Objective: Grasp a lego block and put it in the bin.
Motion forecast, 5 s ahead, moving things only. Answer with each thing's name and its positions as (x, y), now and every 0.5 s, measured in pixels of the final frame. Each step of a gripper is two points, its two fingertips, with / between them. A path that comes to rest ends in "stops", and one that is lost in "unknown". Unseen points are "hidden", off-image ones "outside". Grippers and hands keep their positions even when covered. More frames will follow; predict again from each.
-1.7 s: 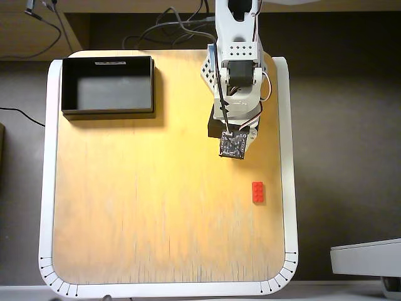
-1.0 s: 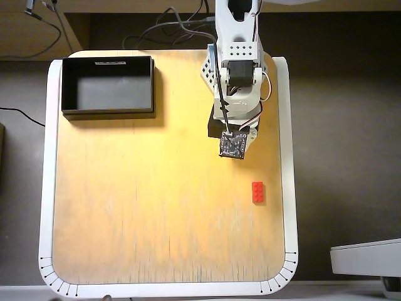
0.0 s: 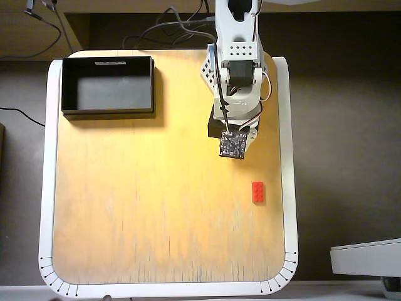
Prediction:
gripper: (259, 209)/(259, 209) (259, 209)/(259, 209) (258, 209)/(258, 209) (264, 212)/(264, 212) (275, 223)/(275, 223) (293, 253)/(293, 253) (303, 264)/(299, 261) (312, 270)/(297, 262) (311, 275)/(296, 267) (305, 279)/(291, 269) (301, 282)/(289, 272)

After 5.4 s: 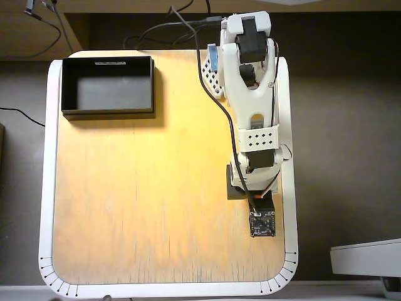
red lego block: (258, 192) (258, 192) hidden hidden (172, 157) (135, 108) (117, 84) (110, 82) (105, 80) (106, 83) (106, 87)
gripper: (295, 282)/(284, 273) (294, 282)/(290, 280) (286, 286)/(283, 283) (244, 272)/(241, 270) (126, 211)/(126, 210) (46, 123)/(49, 123) (25, 87)/(28, 88) (17, 88)/(21, 89) (13, 85)/(17, 86) (17, 92)/(21, 93) (13, 93)/(28, 95)

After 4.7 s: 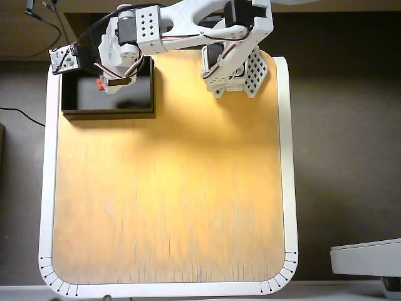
red lego block: (106, 83) (107, 89) (107, 95) (108, 100) stops
gripper: (15, 93)/(21, 94) (13, 93)/(32, 96) (11, 85)/(19, 86) (42, 145)/(42, 145) (136, 233)/(136, 233) (246, 260)/(246, 260) (252, 211)/(252, 211) (267, 202)/(267, 202) (264, 206)/(264, 206) (256, 210)/(256, 210) (253, 210)/(253, 210)

